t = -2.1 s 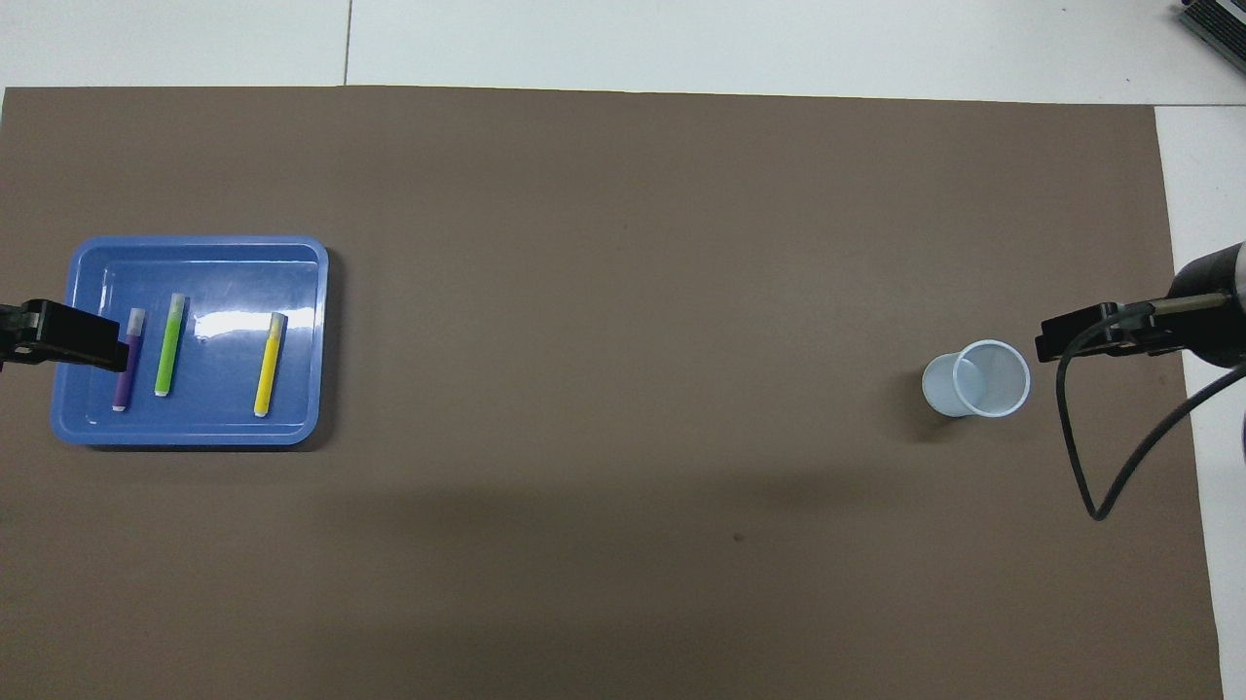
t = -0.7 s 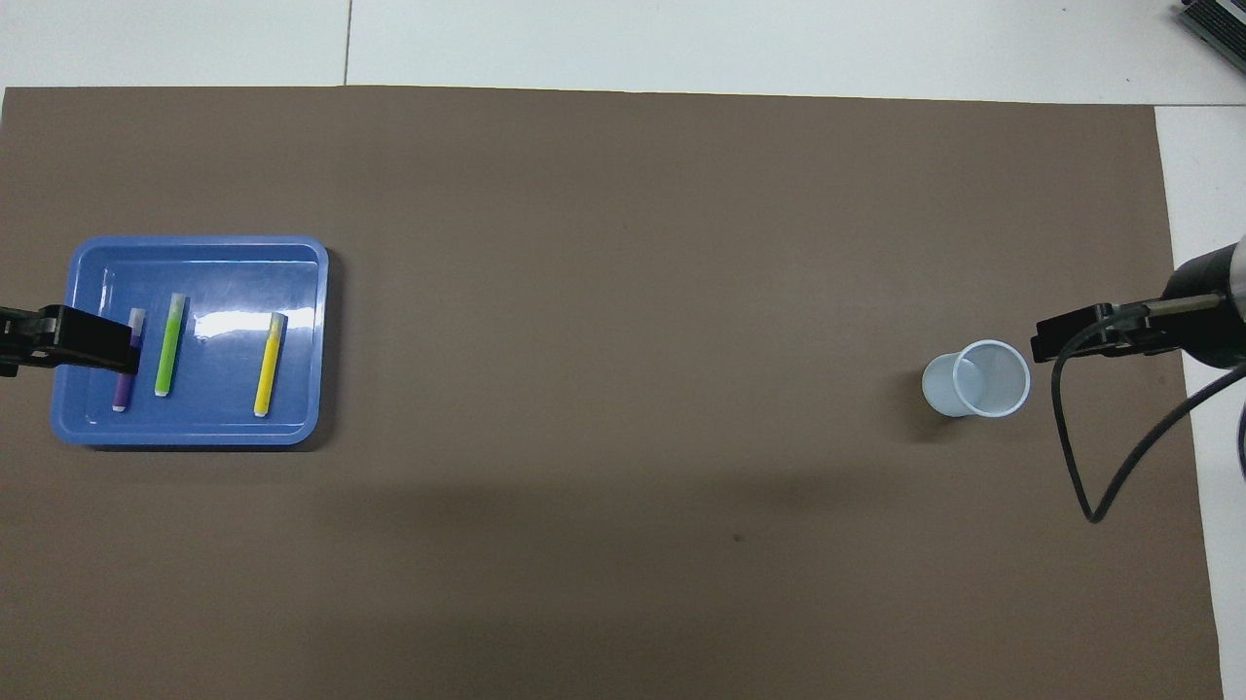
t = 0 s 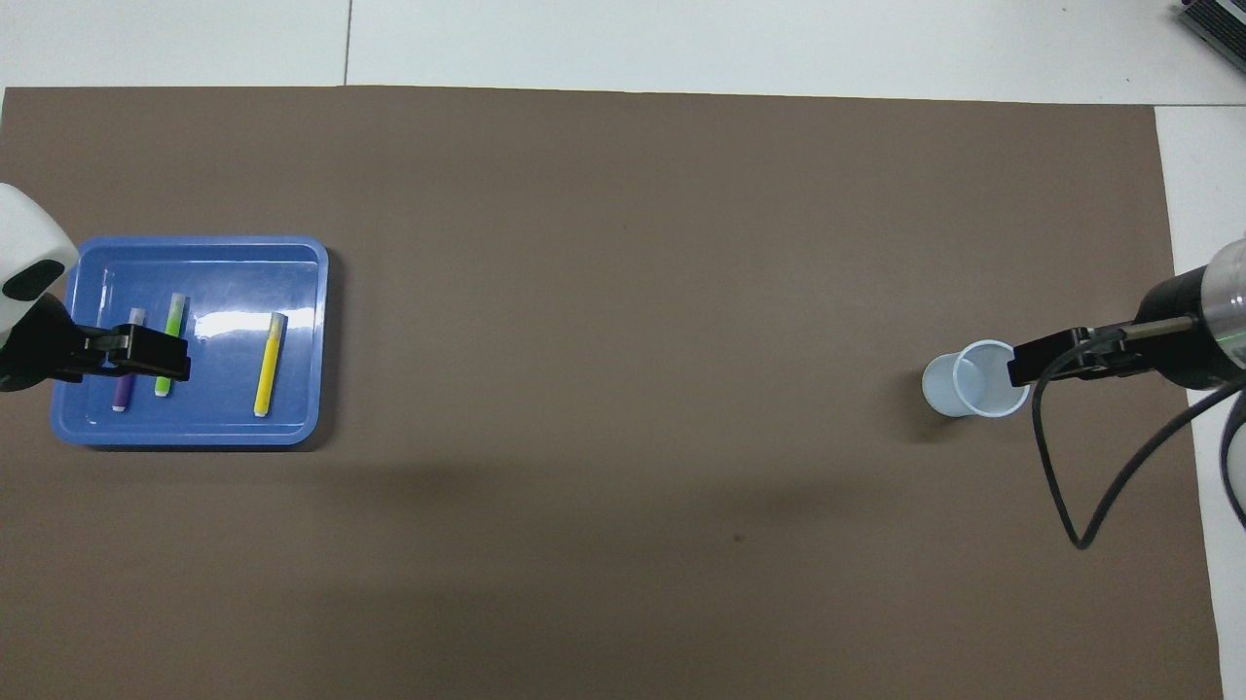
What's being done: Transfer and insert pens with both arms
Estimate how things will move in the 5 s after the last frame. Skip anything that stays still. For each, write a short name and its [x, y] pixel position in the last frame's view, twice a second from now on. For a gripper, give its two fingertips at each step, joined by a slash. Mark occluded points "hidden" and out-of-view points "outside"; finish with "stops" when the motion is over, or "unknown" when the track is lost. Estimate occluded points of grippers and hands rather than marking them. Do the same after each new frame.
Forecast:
robot's left gripper: [178, 368]/[77, 371] [195, 362]/[102, 365] [219, 349]/[134, 352] [238, 340]/[158, 342] [265, 338]/[192, 339] [296, 333]/[228, 333] [298, 334]/[235, 333] [299, 348]/[238, 346] [285, 345]/[254, 344] [278, 345]/[266, 344] [269, 343]/[256, 343]
robot's right gripper: [1117, 364]/[1017, 373] [1096, 357]/[1000, 365] [1071, 349]/[980, 353] [991, 346]/[911, 340] [949, 352]/[874, 330] [938, 349]/[865, 326] [919, 343]/[848, 316] [893, 342]/[824, 314] [894, 340]/[825, 311] [901, 338]/[833, 307] [866, 349]/[801, 309]

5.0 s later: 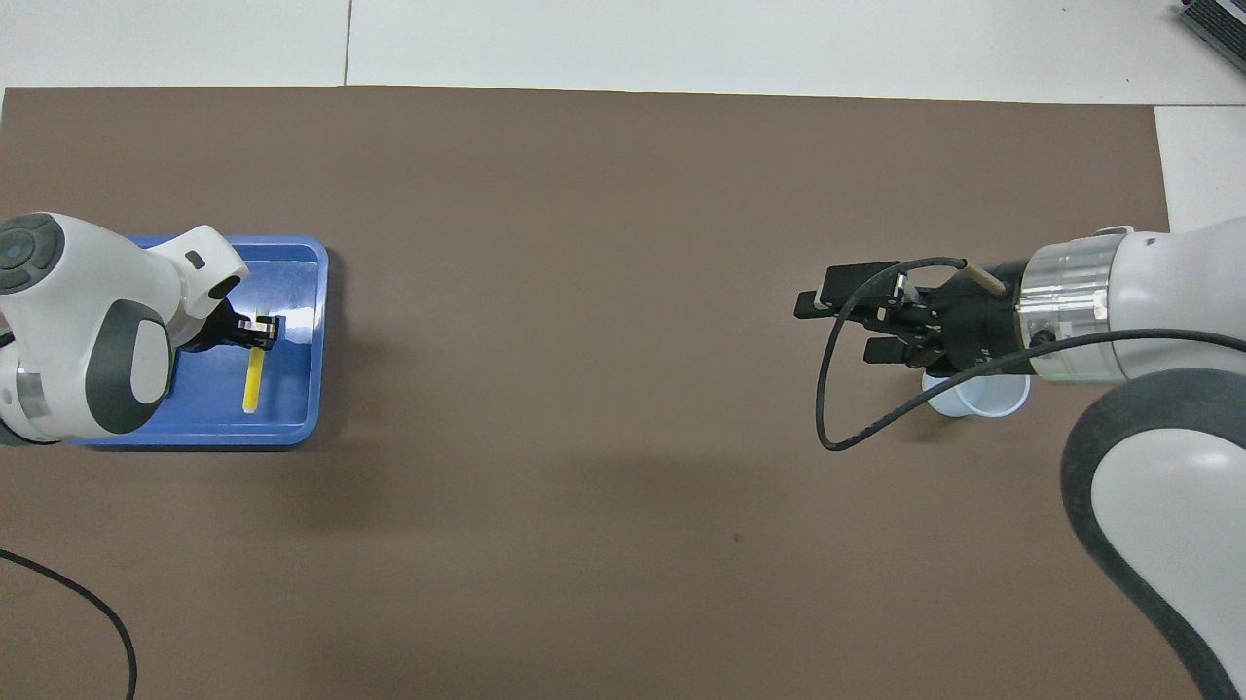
yellow pen: [255, 364] [237, 348] [245, 327] [266, 293] [328, 287] [417, 317] [461, 344] [471, 352] stops
translucent white pen cap: [261, 325] [241, 305] [235, 291] [231, 272] [278, 275] [364, 310] [408, 338] [417, 346] stops
robot's left gripper: [267, 341]/[255, 341] [248, 325]/[235, 325] [248, 287]/[234, 294] [242, 261]/[233, 275] [305, 264]/[302, 282] [394, 301]/[391, 319] [434, 332]/[432, 351] [441, 337]/[440, 356] stops
robot's right gripper: [864, 349]/[800, 308] [865, 341]/[804, 297] [852, 325]/[800, 272] [830, 322]/[776, 270] [830, 322]/[776, 271] [759, 342]/[700, 288] [677, 373]/[613, 316] [609, 391]/[544, 332] [565, 386]/[502, 328] [534, 395]/[474, 343] [519, 382]/[484, 351]

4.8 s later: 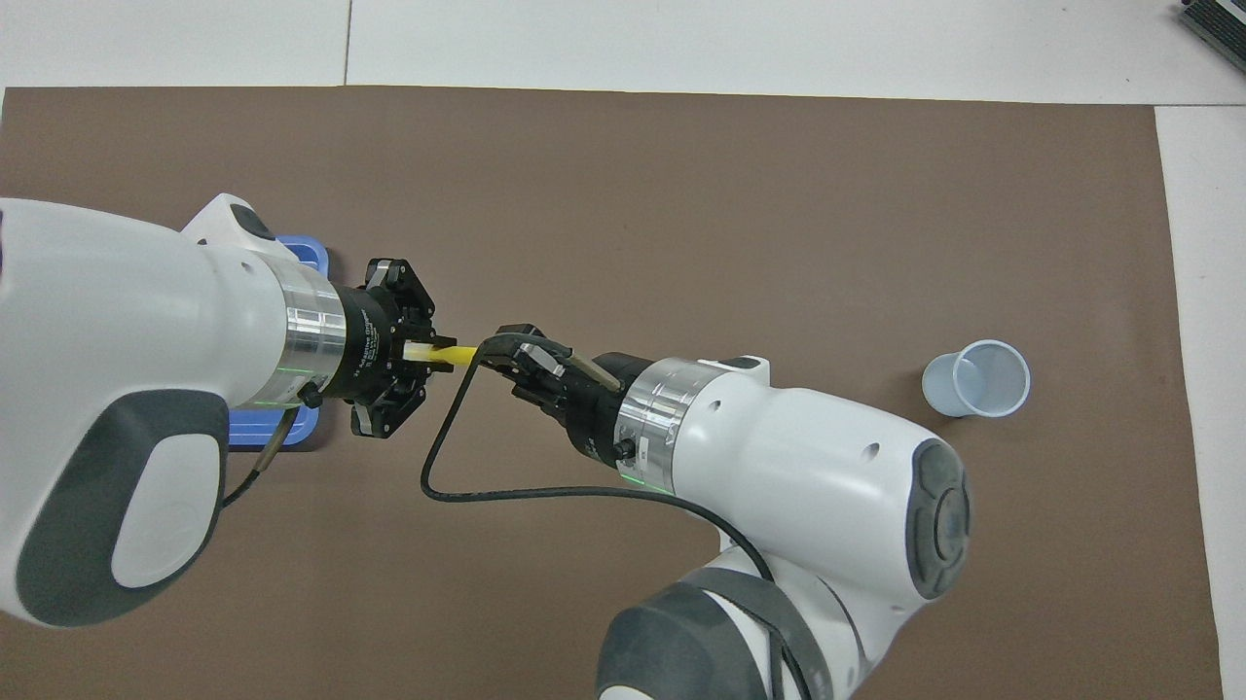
yellow pen: [471, 356] [471, 357] [470, 358] [468, 358] [467, 358] [467, 358] [473, 356] [478, 354] [487, 350] [497, 350] [600, 373]
translucent white pen cap: [419, 352] [419, 352] [417, 352] [415, 352] [415, 352] [415, 352] [418, 354] [419, 354] [383, 442] [367, 530] [354, 615]
robot's right gripper: [518, 383]/[482, 352] [517, 379]/[487, 352] [514, 374]/[492, 355] [513, 367]/[495, 351] [509, 364]/[493, 350] [507, 363]/[492, 350] [509, 362]/[494, 349] [511, 360]/[496, 347] [514, 357]/[501, 346] [528, 356]/[515, 346] [624, 372]/[608, 368]

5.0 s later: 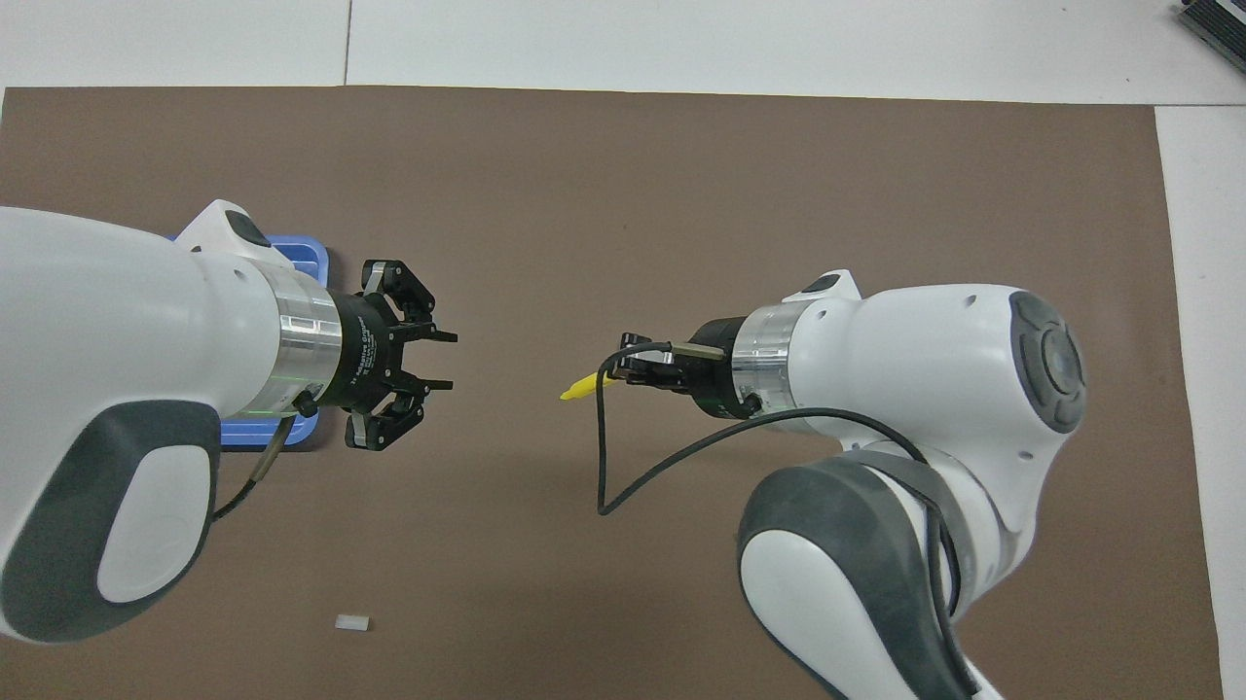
yellow pen: [609, 375] [767, 393] [946, 405] [1059, 376] [1036, 362] [1006, 359] [989, 369] [987, 385] [992, 391] [986, 388] [978, 374]
translucent white pen cap: [352, 622] [345, 669] stops
robot's left gripper: [445, 337]/[441, 380] [445, 339]/[440, 382] [443, 345]/[437, 388] [429, 377]/[409, 415] [364, 410]/[330, 436] [295, 426]/[255, 435] [225, 428]/[174, 423] [166, 423]/[97, 412] [159, 410]/[68, 392] [166, 406]/[78, 387] [158, 396]/[68, 378]
robot's right gripper: [635, 373]/[619, 369] [784, 380]/[768, 382] [972, 394]/[957, 404] [1084, 345]/[1071, 357] [1044, 333]/[1030, 343] [1016, 335]/[1003, 345] [996, 347]/[983, 357] [1001, 369]/[988, 378] [1002, 373]/[990, 382] [1000, 376]/[989, 386] [1013, 368]/[980, 395]

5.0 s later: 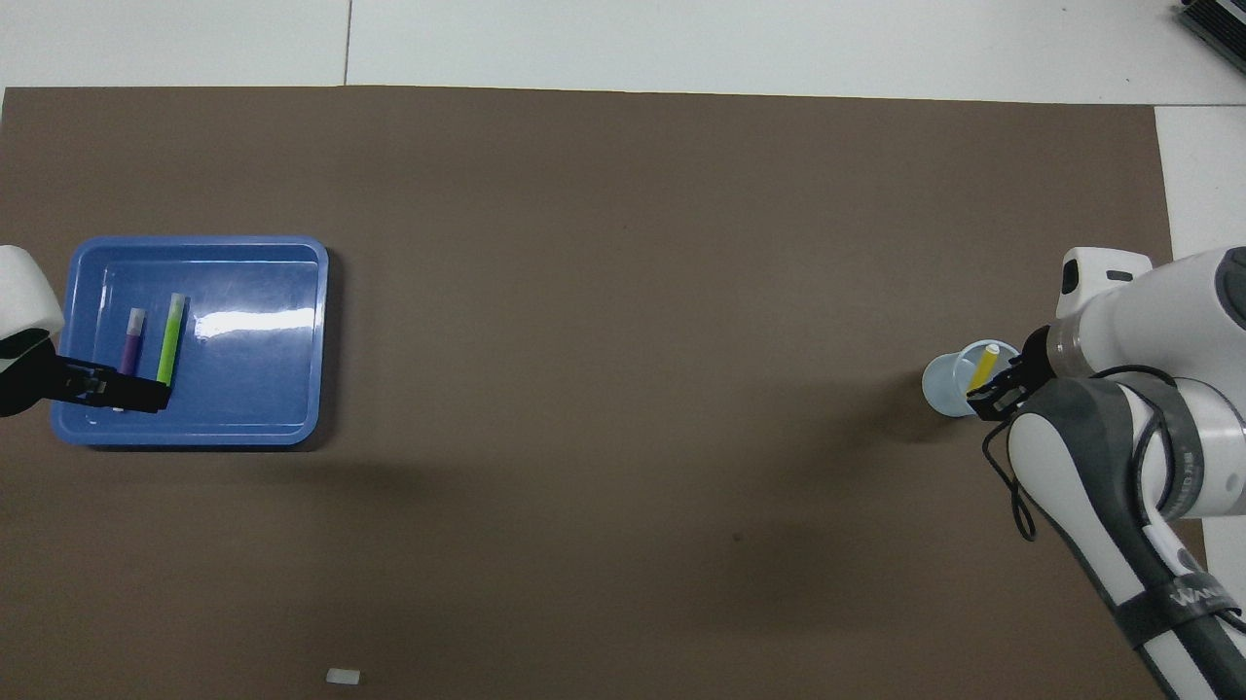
robot's left gripper: [158, 396]/[68, 378] [158, 392]/[67, 377] [155, 387]/[63, 372] [150, 382]/[57, 367] [129, 379]/[37, 369] [139, 363]/[53, 358] [156, 346]/[75, 341] [171, 342]/[95, 332] [178, 332]/[107, 321] [189, 327]/[125, 317] [195, 325]/[139, 316]
robot's right gripper: [1016, 366]/[978, 397] [1016, 354]/[957, 396] [988, 339]/[920, 370] [878, 331]/[805, 333] [804, 331]/[735, 308] [770, 329]/[708, 289] [732, 338]/[677, 283] [713, 340]/[660, 282] stops

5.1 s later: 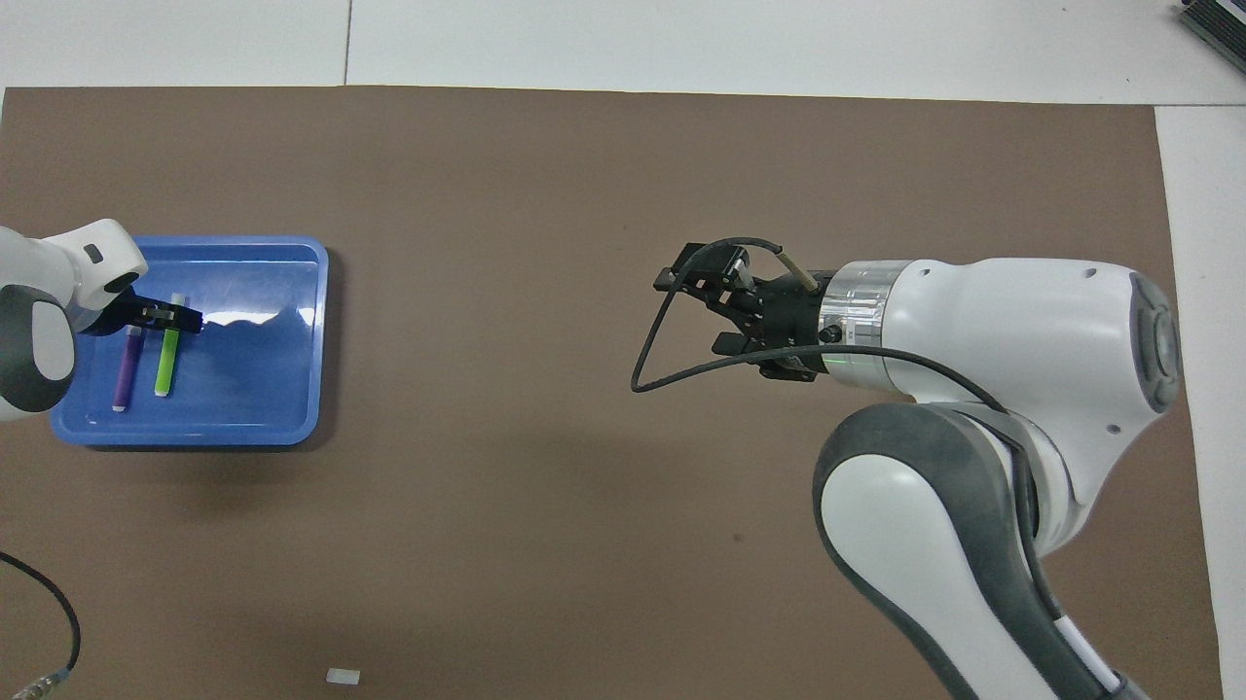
green pen: [169, 344] [169, 344] [168, 346] [164, 349] [148, 359] [135, 364] [146, 359] [175, 334] [210, 320] [265, 319] [314, 328]
robot's left gripper: [195, 324]/[139, 316] [188, 322]/[153, 317] [178, 320]/[167, 318] [176, 322]/[164, 320] [161, 333]/[149, 331] [146, 340]/[133, 340] [154, 332]/[141, 338] [162, 305]/[153, 318] [187, 297]/[181, 314] [228, 302]/[227, 320] [291, 317]/[290, 336]
robot's right gripper: [715, 340]/[661, 282] [715, 341]/[661, 282] [715, 340]/[661, 282] [715, 340]/[661, 282] [715, 340]/[661, 282] [715, 340]/[661, 282] [715, 340]/[661, 282] [714, 341]/[660, 282] [677, 320]/[640, 245] [609, 339]/[573, 262] [528, 398]/[471, 332]

